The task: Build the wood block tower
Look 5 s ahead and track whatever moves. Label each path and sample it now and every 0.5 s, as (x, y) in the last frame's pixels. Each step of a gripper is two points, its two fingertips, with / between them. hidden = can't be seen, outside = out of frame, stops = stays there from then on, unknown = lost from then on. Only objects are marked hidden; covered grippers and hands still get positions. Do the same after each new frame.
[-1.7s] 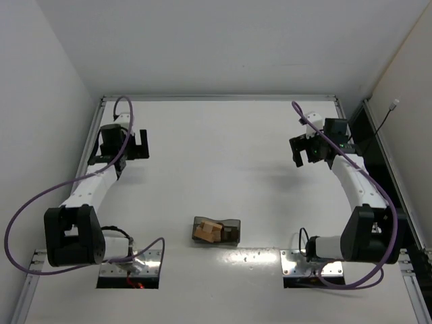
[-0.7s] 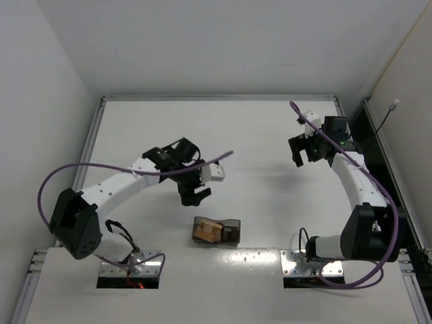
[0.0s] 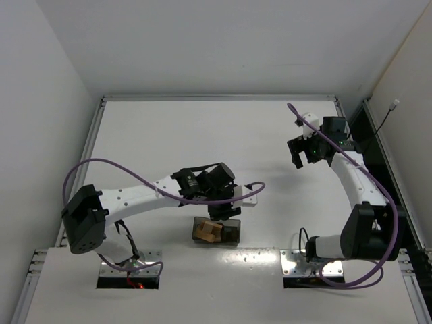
smoky transparent plastic bin: (217, 231) (217, 231) (217, 231) (215, 226) (206, 206) (196, 177) (193, 158) (193, 159) (199, 154) (197, 156) (197, 152)
long light wood plank: (211, 225) (211, 225) (211, 225) (209, 222) (206, 217) hidden hidden hidden (254, 186) (261, 187) (262, 188)
long light wood plank: (205, 235) (205, 235) (205, 235) (205, 232) (200, 216) hidden hidden hidden (198, 192) stops
thick light wood block: (213, 234) (213, 234) (213, 234) (213, 229) (212, 221) hidden hidden hidden (206, 174) stops
small light wood cube: (208, 229) (208, 229) (208, 229) (206, 224) (203, 217) hidden hidden hidden hidden hidden hidden
dark wood arch block: (229, 231) (229, 231) (229, 231) (227, 224) (224, 215) hidden hidden hidden hidden hidden hidden
small dark wood cube: (227, 236) (227, 236) (227, 236) (226, 229) (223, 219) hidden hidden hidden hidden (232, 200) (232, 200)
robot's left gripper: (228, 210)/(228, 219) (233, 217)/(233, 226) (229, 220)/(229, 228) (226, 221)/(226, 221) (209, 186)/(209, 186) (193, 159)/(193, 159) (191, 152)/(191, 152) (198, 149)/(198, 149) (205, 147)/(205, 147) (203, 149)/(203, 149) (200, 146)/(200, 146)
robot's right gripper: (292, 160)/(312, 150) (293, 160)/(312, 150) (293, 161)/(312, 151) (292, 163)/(311, 153) (292, 163)/(311, 152) (292, 165)/(311, 154) (292, 167)/(311, 157) (292, 170)/(312, 159) stops

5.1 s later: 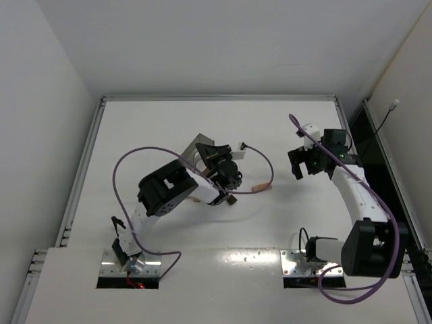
smoky transparent plastic bin: (196, 151) (208, 127) (169, 116) (139, 112) (128, 120) (115, 127) (110, 130) stops
robot's left gripper: (198, 143)/(198, 143) (203, 125)/(203, 125) (163, 126)/(163, 126) (123, 111)/(123, 111) (122, 114)/(122, 114) (107, 121)/(107, 121) (104, 126)/(109, 127) (94, 114)/(112, 115) (98, 81)/(120, 85) (166, 141)/(183, 147) (166, 136)/(184, 141)
robot's right gripper: (292, 171)/(312, 161) (291, 167)/(311, 157) (289, 165)/(309, 156) (289, 164)/(308, 155) (288, 167)/(307, 158) (288, 167)/(306, 158) (287, 167)/(305, 158) (286, 167)/(303, 158) (284, 166)/(301, 155) (275, 194)/(276, 170) (267, 193)/(262, 176)

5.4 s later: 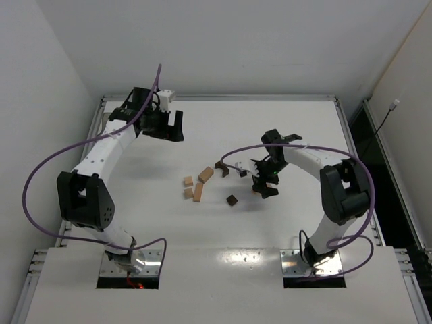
long light wood plank: (262, 188) (262, 188) (262, 188) (262, 188) (252, 179) (240, 170) (226, 170) (217, 174) (218, 168) (222, 161) (223, 162)
thick light wood block: (206, 174) (206, 174) (206, 174) (206, 174) (206, 174) (206, 174) (206, 174) (193, 180) (188, 182) stops
dark wood arch block: (222, 168) (222, 168) (222, 168) (222, 168) (222, 168) (222, 168) (216, 171) (199, 176) (194, 178) stops
robot's left gripper: (165, 135)/(184, 139) (165, 135)/(184, 139) (165, 131)/(184, 135) (167, 129)/(185, 133) (162, 126)/(181, 129) (154, 134)/(176, 134) (150, 129)/(172, 129) (133, 129)/(154, 125) (131, 134)/(152, 127) stops
robot's right gripper: (262, 197)/(258, 181) (261, 193)/(259, 178) (259, 194)/(257, 181) (258, 194)/(256, 185) (247, 182)/(248, 179) (234, 165)/(237, 163) (221, 168)/(223, 166) (204, 179)/(207, 178) (223, 154)/(226, 153) (221, 160)/(224, 159) (215, 158)/(235, 154)

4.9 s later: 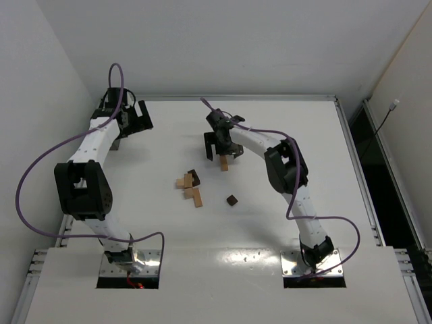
long light wood plank: (197, 197) (197, 197) (197, 197) (197, 197) (197, 197) (197, 197) (197, 197) (197, 197) (202, 194) (220, 181) (247, 161)
small light wood cube: (188, 193) (188, 193) (188, 193) (188, 193) (188, 193) hidden hidden hidden (178, 199) (173, 202) (173, 202)
robot's left gripper: (130, 135)/(151, 128) (131, 140)/(153, 134) (131, 145)/(154, 140) (162, 179)/(178, 175) (153, 176)/(171, 171) (107, 159)/(127, 145) (104, 158)/(124, 143) (105, 159)/(124, 144) (106, 158)/(125, 144) (110, 158)/(129, 144) (111, 155)/(131, 141)
robot's right gripper: (213, 160)/(233, 157) (223, 166)/(234, 157) (220, 179)/(229, 171) (239, 169)/(251, 163) (221, 182)/(229, 176) (190, 209)/(198, 200) (197, 208)/(206, 201) (195, 205)/(202, 199) (199, 202)/(202, 200) (218, 161)/(221, 160) (248, 164)/(251, 163)

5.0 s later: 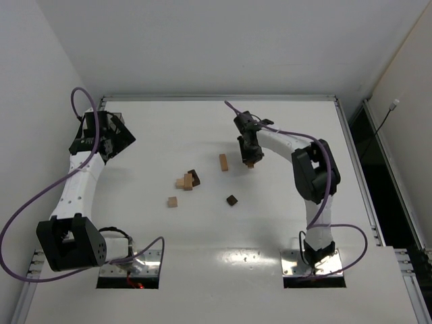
long light wood plank: (249, 160) (240, 160) (235, 161) (232, 162) stops
robot's left gripper: (111, 155)/(131, 141) (112, 155)/(131, 141) (112, 154)/(131, 141) (112, 154)/(131, 141) (112, 154)/(131, 141) (113, 154)/(132, 140) (147, 149)/(161, 144) (199, 157)/(199, 157) (208, 167)/(210, 167) (212, 167)/(215, 168) (212, 166)/(219, 167)
robot's right gripper: (248, 163)/(251, 163) (240, 166)/(243, 165) (231, 165)/(234, 165) (230, 166)/(233, 166) (227, 168)/(233, 167) (227, 161)/(234, 160) (248, 156)/(251, 155) (257, 162)/(263, 161) (271, 162)/(277, 161) stops

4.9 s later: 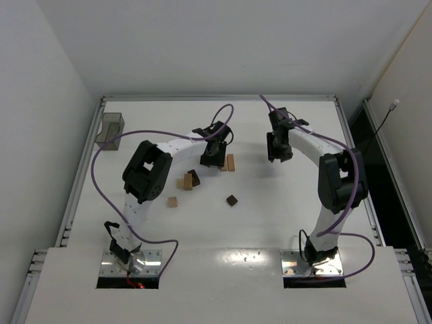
robot's left gripper: (212, 166)/(219, 167) (211, 165)/(219, 166) (213, 162)/(219, 163) (212, 161)/(220, 162) (213, 161)/(221, 162) (211, 161)/(220, 161) (178, 146)/(192, 146) (162, 187)/(173, 186) (166, 211)/(177, 208) (169, 198)/(179, 196) (170, 198)/(179, 196)
robot's right gripper: (273, 161)/(279, 161) (272, 161)/(278, 161) (271, 161)/(277, 161) (271, 162)/(277, 161) (271, 162)/(277, 161) (271, 162)/(277, 162) (272, 160)/(285, 157) (270, 159)/(288, 150) (271, 163)/(288, 155) stops

